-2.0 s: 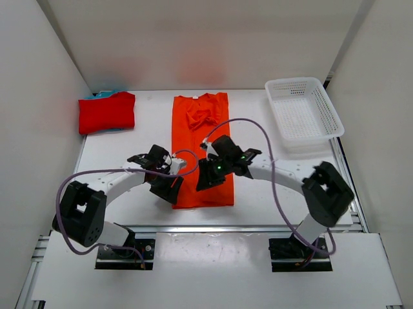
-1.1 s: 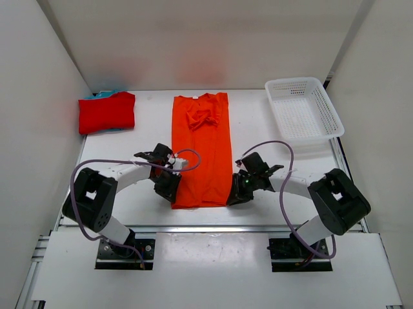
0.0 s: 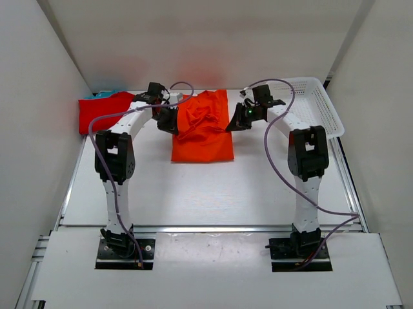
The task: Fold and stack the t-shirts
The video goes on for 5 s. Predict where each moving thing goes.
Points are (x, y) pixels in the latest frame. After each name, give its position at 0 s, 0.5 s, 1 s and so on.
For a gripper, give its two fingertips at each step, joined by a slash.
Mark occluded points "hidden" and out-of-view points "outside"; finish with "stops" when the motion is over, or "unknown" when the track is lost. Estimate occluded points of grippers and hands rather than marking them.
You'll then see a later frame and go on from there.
orange t-shirt: (202, 128) (203, 124) (202, 124) (202, 124) (202, 124) (203, 124) (203, 152) (207, 170) (210, 175) stops
robot's left gripper: (178, 134)/(178, 134) (178, 133)/(178, 133) (164, 128)/(174, 128) (164, 143)/(176, 145) (170, 153)/(182, 155) (179, 154)/(179, 154) (173, 182)/(173, 182) (162, 196)/(171, 200) (174, 171)/(181, 178) (177, 166)/(184, 172) (164, 156)/(176, 166)
robot's right gripper: (227, 129)/(227, 129) (226, 125)/(226, 125) (228, 119)/(233, 121) (230, 138)/(238, 141) (226, 149)/(234, 153) (230, 157)/(230, 157) (236, 182)/(236, 182) (240, 218)/(244, 220) (240, 185)/(240, 185) (232, 184)/(232, 184) (229, 166)/(233, 166)

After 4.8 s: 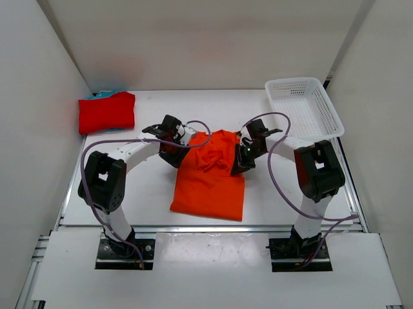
orange t-shirt: (210, 175) (210, 175) (210, 175) (211, 172) (211, 167) (211, 161) (212, 150) (214, 132) (216, 115) (217, 110) (219, 108)
robot's left gripper: (171, 161)/(180, 167) (160, 169)/(172, 182) (164, 196)/(176, 207) (164, 200)/(177, 209) (174, 204)/(174, 204) (174, 190)/(174, 190) (182, 149)/(182, 149) (188, 127)/(188, 127) (190, 108)/(190, 108) (181, 99)/(192, 100) (171, 113)/(186, 114)
robot's right gripper: (231, 174)/(231, 174) (235, 182)/(244, 182) (239, 210)/(249, 212) (234, 212)/(243, 215) (238, 217)/(238, 217) (234, 195)/(234, 195) (236, 158)/(236, 158) (240, 137)/(240, 137) (242, 111)/(242, 111) (245, 91)/(247, 95) (236, 92)/(247, 101)

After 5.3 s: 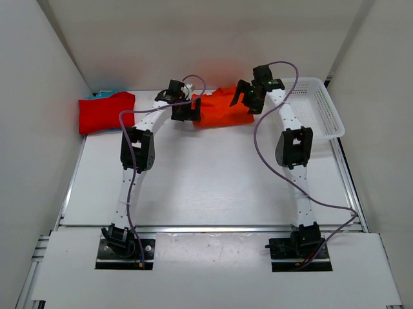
orange t-shirt: (222, 108) (223, 109) (223, 109) (221, 112) (215, 129) (212, 161) (212, 176) (214, 176) (214, 176) (213, 176) (212, 173)
robot's left gripper: (183, 119)/(200, 120) (184, 121)/(199, 121) (190, 120)/(205, 120) (196, 125)/(196, 125) (181, 152)/(181, 152) (176, 154)/(181, 156) (176, 165)/(182, 168) (181, 160)/(190, 164) (185, 166)/(192, 169) (191, 166)/(191, 167) (184, 159)/(185, 159)
robot's right gripper: (232, 105)/(248, 112) (241, 113)/(257, 120) (240, 116)/(249, 120) (242, 121)/(242, 121) (234, 142)/(235, 142) (236, 175)/(237, 175) (231, 185)/(247, 186) (236, 167)/(250, 170) (236, 167)/(249, 169) (242, 169)/(242, 169) (240, 162)/(240, 162)

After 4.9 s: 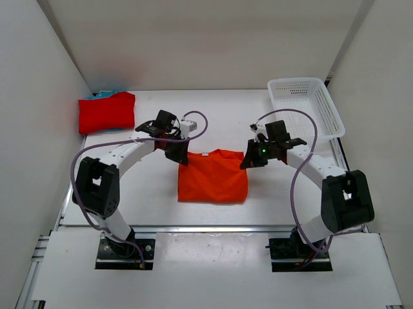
orange t-shirt: (213, 176) (210, 161) (210, 151) (209, 145) (209, 144) (209, 144) (209, 144) (210, 145) (209, 145) (200, 140) (173, 125)
robot's left gripper: (186, 163)/(187, 163) (180, 148)/(181, 148) (184, 134)/(185, 134) (178, 128)/(185, 129) (178, 130)/(186, 131) (175, 133)/(184, 134) (170, 147)/(187, 149) (177, 152)/(193, 152) (192, 153)/(195, 152) (181, 145)/(182, 145) (148, 119)/(151, 120)
robot's right gripper: (241, 166)/(241, 166) (236, 146)/(236, 146) (237, 134)/(237, 134) (237, 114)/(241, 114) (231, 134)/(231, 134) (237, 135)/(237, 135) (235, 139)/(243, 142) (232, 144)/(239, 147) (229, 145)/(235, 147) (236, 145)/(242, 148) (248, 140)/(255, 143)

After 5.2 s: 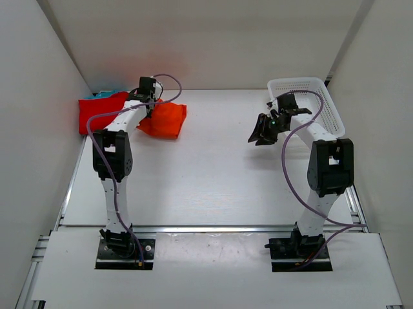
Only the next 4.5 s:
orange t-shirt: (162, 119) (128, 108) (115, 109) (102, 114) (99, 119) stops
robot's left gripper: (138, 113)/(140, 114) (111, 101)/(114, 101) (89, 104)/(91, 105) (78, 113)/(80, 113) (63, 111)/(84, 114) (64, 108)/(85, 112) (119, 121)/(139, 126) (160, 140)/(177, 146) (156, 146)/(174, 151) (151, 167)/(170, 174)
robot's right gripper: (249, 141)/(256, 143) (249, 141)/(256, 144) (248, 142)/(256, 145) (246, 140)/(254, 143) (241, 138)/(249, 140) (239, 139)/(247, 141) (238, 145)/(246, 147) (241, 146)/(250, 150) (250, 142)/(264, 150) (248, 145)/(263, 151)

